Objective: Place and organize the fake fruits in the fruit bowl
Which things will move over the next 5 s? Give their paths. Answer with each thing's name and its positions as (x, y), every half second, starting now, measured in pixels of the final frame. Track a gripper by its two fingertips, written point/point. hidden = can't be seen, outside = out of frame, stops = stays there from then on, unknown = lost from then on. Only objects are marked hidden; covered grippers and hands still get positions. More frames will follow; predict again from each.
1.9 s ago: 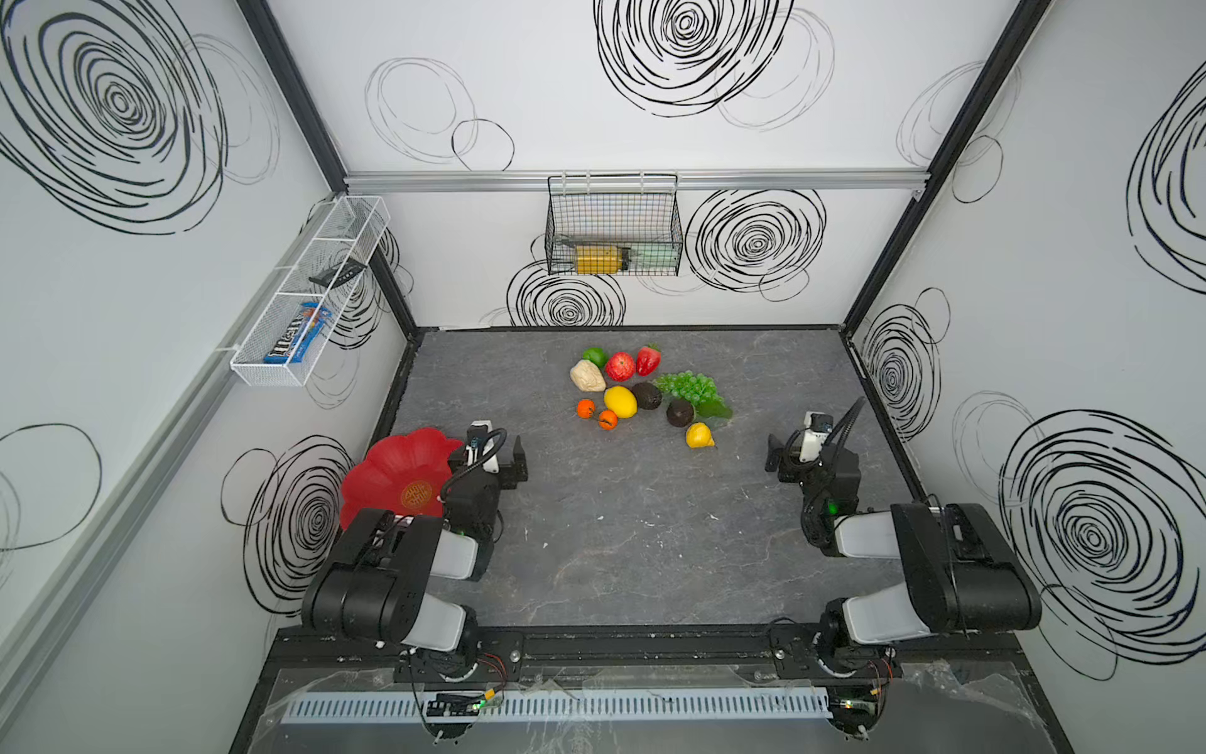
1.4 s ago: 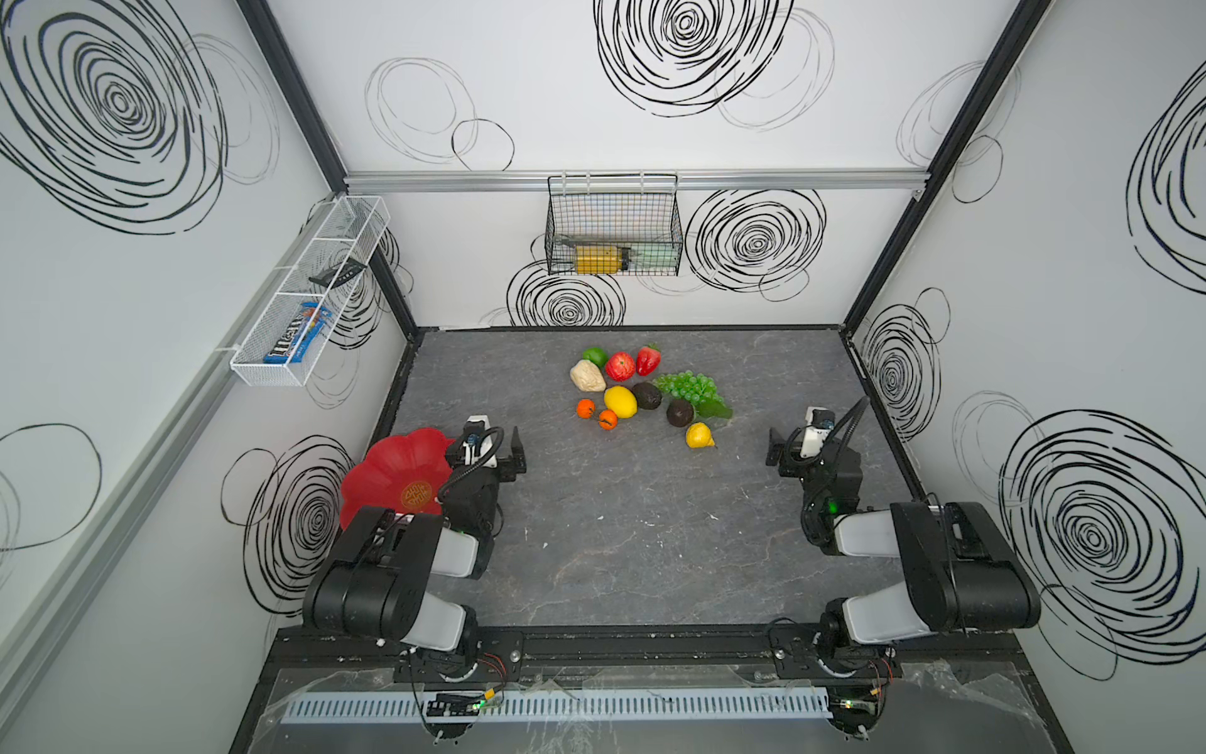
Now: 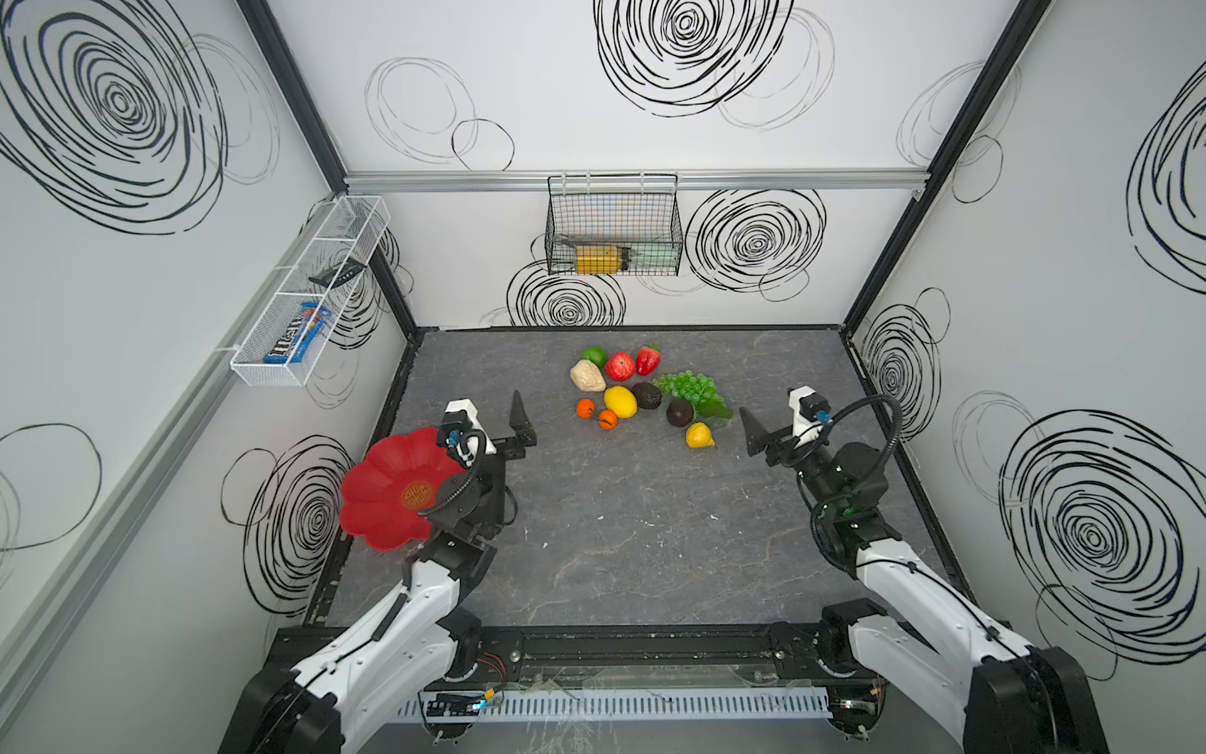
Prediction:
red flower-shaped bowl: (407, 488) (407, 488) (407, 488) (411, 487) (420, 484) (447, 483) (530, 497) (603, 511) (620, 515) stops
robot's left gripper: (465, 400)/(517, 392) (458, 440)/(498, 417) (442, 467)/(484, 446) (451, 471)/(480, 458) (463, 471)/(481, 464) (496, 467)/(506, 465) (567, 484)/(576, 485) (673, 527)/(684, 532) (667, 525)/(697, 541) (525, 474)/(566, 462) (555, 497)/(590, 486)
robot's right gripper: (746, 406)/(792, 390) (760, 420)/(793, 423) (743, 433)/(774, 437) (746, 433)/(779, 437) (746, 434)/(779, 438) (747, 433)/(780, 438) (756, 434)/(793, 442) (787, 440)/(828, 456) (790, 443)/(831, 460) (748, 456)/(782, 471) (690, 493)/(723, 503)

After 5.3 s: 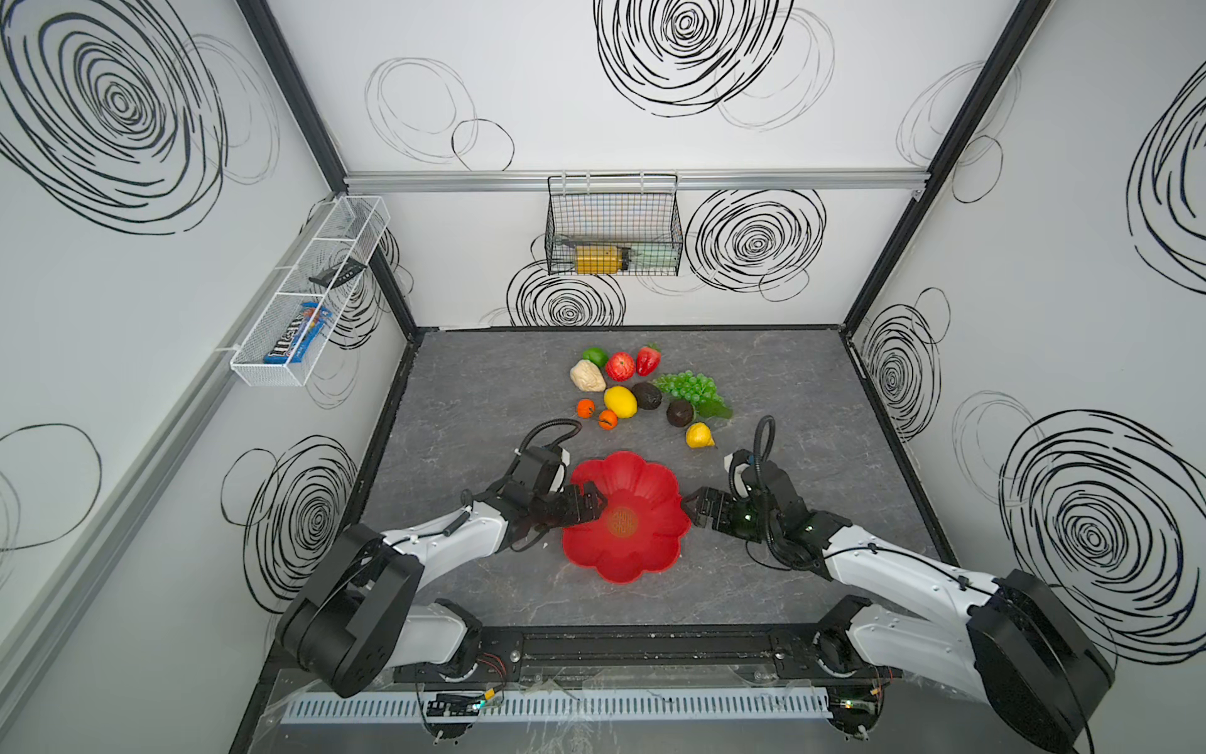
red flower-shaped bowl: (624, 515) (651, 517) stops
dark mangosteen with green cap: (680, 413) (680, 413) (680, 413) (680, 413) (680, 413) (679, 414) (677, 414) (662, 426) (637, 448) (625, 462) (621, 466)
robot's left gripper: (572, 512)/(608, 504) (602, 508)/(637, 503) (553, 480)/(591, 472) (534, 494)/(572, 491) (554, 483)/(590, 490) (554, 482)/(590, 489) (554, 483)/(590, 490) (552, 482)/(586, 481) (577, 443)/(608, 436) (599, 471)/(630, 469) (608, 469)/(630, 466)
robot's right gripper: (681, 502)/(714, 513) (684, 485)/(720, 494) (701, 421)/(739, 428) (681, 406)/(718, 410) (662, 408)/(698, 408) (668, 414)/(701, 414) (673, 415)/(695, 414) (659, 423)/(683, 415) (632, 465)/(653, 447) (623, 473)/(642, 452) (617, 481)/(636, 459)

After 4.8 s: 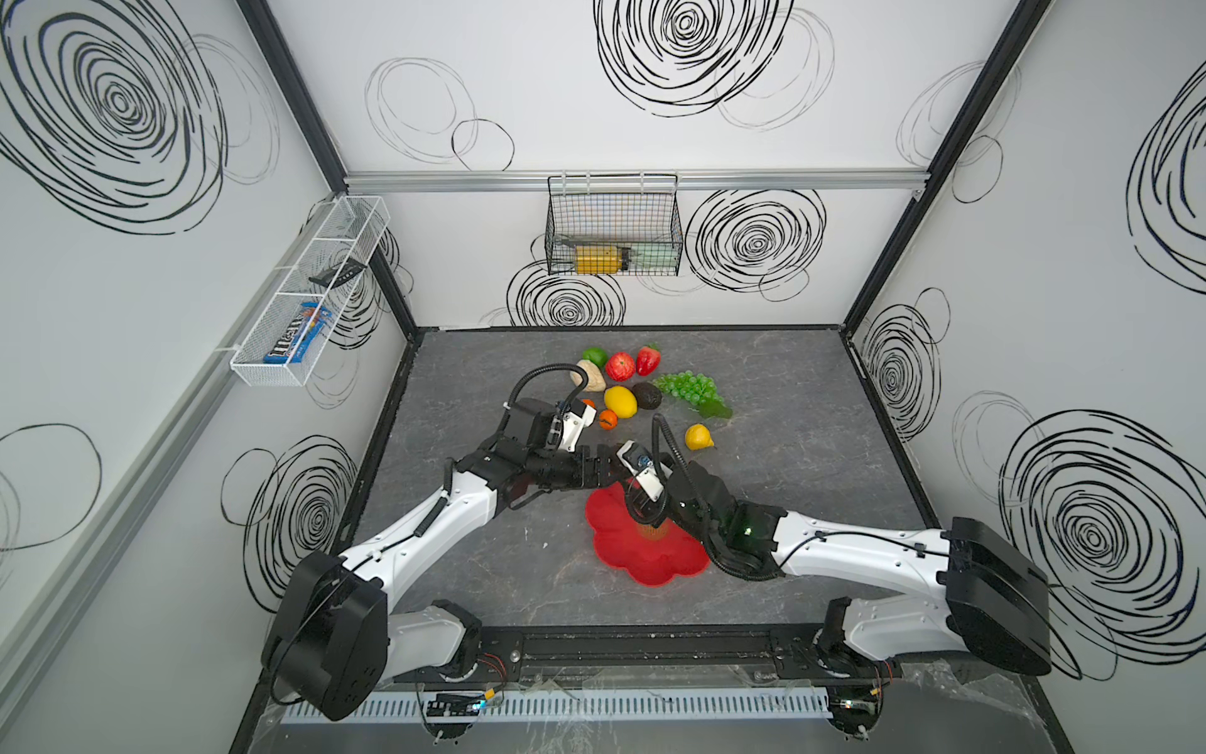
dark mangosteen with green cap: (622, 466) (621, 467) (622, 472) (627, 482) (631, 490) (631, 492) (633, 492) (642, 490) (655, 520) (657, 527) (656, 530)
robot's left gripper: (603, 473)/(631, 469) (613, 465)/(630, 464) (605, 469)/(622, 470) (616, 475)/(634, 490) (625, 481)/(644, 503) (627, 484)/(645, 505) (626, 483)/(645, 504) (619, 476)/(649, 511) (545, 447)/(586, 463) stops
robot's right gripper: (619, 477)/(639, 456) (617, 481)/(637, 458) (627, 478)/(662, 446) (646, 461)/(673, 448) (631, 476)/(647, 469) (637, 476)/(645, 473) (640, 474)/(645, 472) (648, 470)/(650, 469) (655, 501)/(658, 500) (650, 506)/(653, 505) (647, 514)/(657, 510)

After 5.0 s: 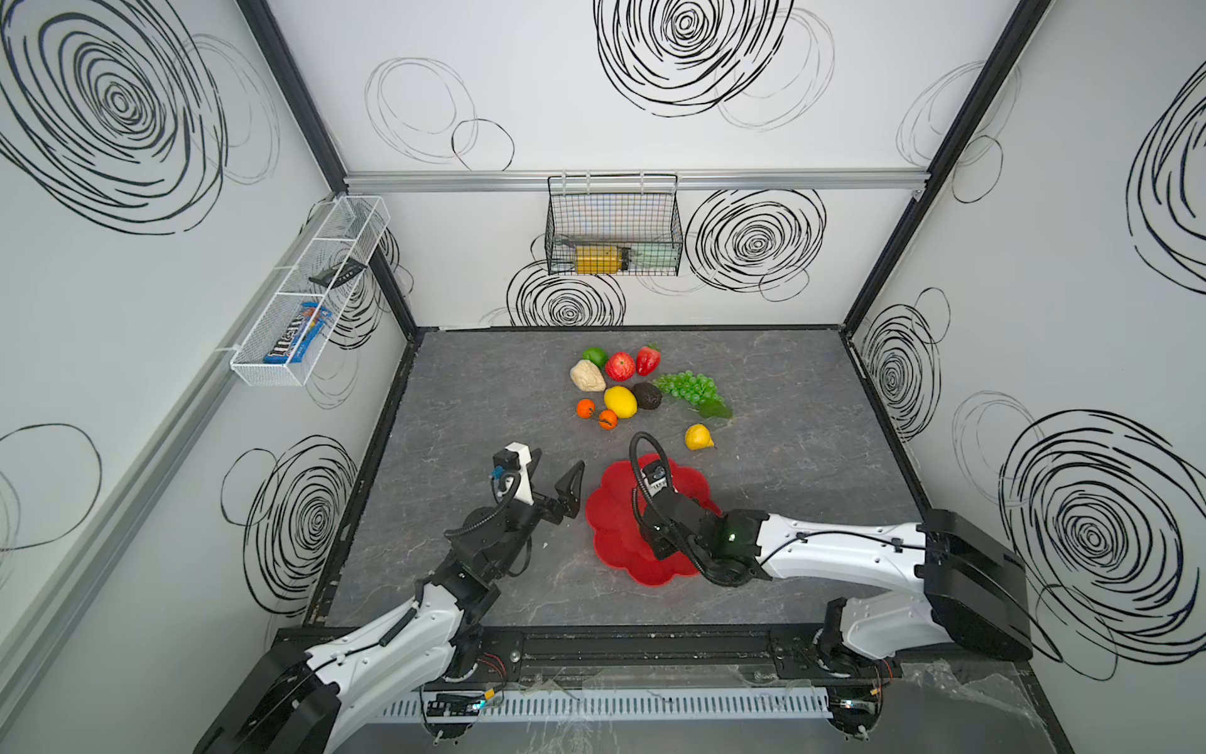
large yellow lemon: (620, 402) (620, 402) (620, 402) (620, 402) (620, 402) (623, 403) (622, 402) hidden (614, 390) (622, 411) (635, 453)
robot's left gripper: (541, 451)/(581, 462) (543, 453)/(583, 464) (561, 448)/(600, 455) (602, 410)/(642, 410) (604, 402)/(640, 403) (604, 399)/(638, 399) (602, 402)/(638, 401) (604, 402)/(633, 401) (604, 402)/(631, 398) (614, 424)/(635, 412) (631, 463)/(647, 447)
robot's right gripper: (647, 514)/(657, 510) (644, 516)/(664, 506) (650, 486)/(682, 474) (686, 472)/(719, 464) (694, 484)/(726, 477) (696, 488)/(727, 480) (695, 493)/(725, 485) (695, 493)/(725, 485) (692, 494)/(722, 486) (671, 476)/(700, 467) (637, 492)/(666, 476)

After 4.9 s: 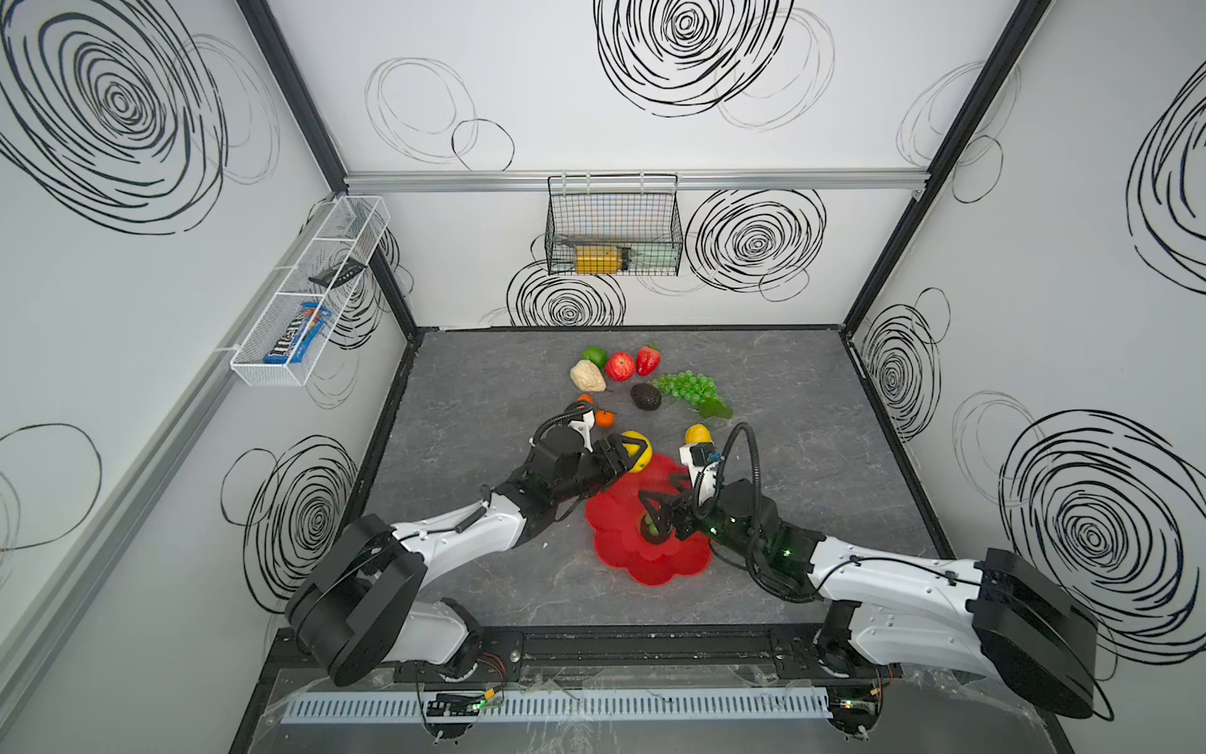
large yellow lemon: (633, 451) (646, 466) (648, 464) (657, 469) (677, 495) (690, 525) (692, 539) (690, 545) (682, 540) (682, 526) (679, 527)
robot's left gripper: (629, 460)/(645, 445) (642, 477)/(656, 461) (645, 477)/(659, 461) (627, 470)/(649, 450) (542, 450)/(573, 435) (521, 466)/(553, 450) stops
robot's right gripper: (640, 492)/(668, 476) (633, 484)/(663, 468) (636, 479)/(659, 467) (644, 481)/(667, 470) (671, 511)/(691, 498) (683, 539)/(704, 529) (686, 551)/(706, 543) (683, 560)/(704, 549) (678, 558)/(701, 544) (677, 554)/(701, 540) (678, 537)/(704, 523)

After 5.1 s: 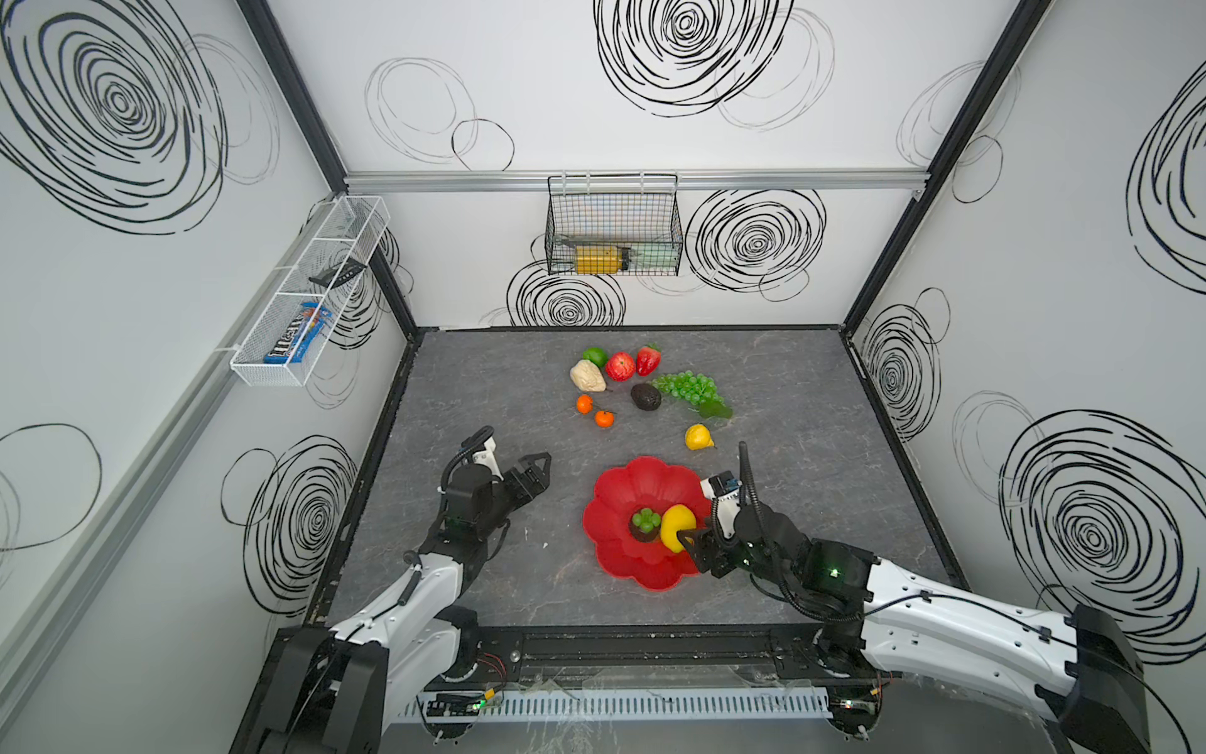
beige pear: (588, 375) (588, 375) (588, 375) (585, 377) (576, 380) (561, 379) (571, 414) (591, 460) (611, 493) (623, 506) (629, 511)
robot's left gripper: (522, 475)/(550, 457) (564, 434)/(599, 422) (565, 389)/(598, 372) (571, 379)/(599, 363) (571, 381)/(590, 369) (556, 384)/(572, 369) (556, 411)/(570, 394) (584, 457)/(596, 441) (607, 491)/(619, 476) (617, 502)/(630, 487) (623, 506)/(636, 492)
robot's right gripper: (679, 532)/(705, 519) (704, 480)/(732, 474) (710, 493)/(737, 487) (710, 494)/(738, 488) (710, 496)/(740, 491) (706, 498)/(736, 492) (685, 494)/(715, 483) (649, 515)/(679, 487) (625, 526)/(654, 491) (618, 524)/(647, 492) (615, 525)/(644, 493)

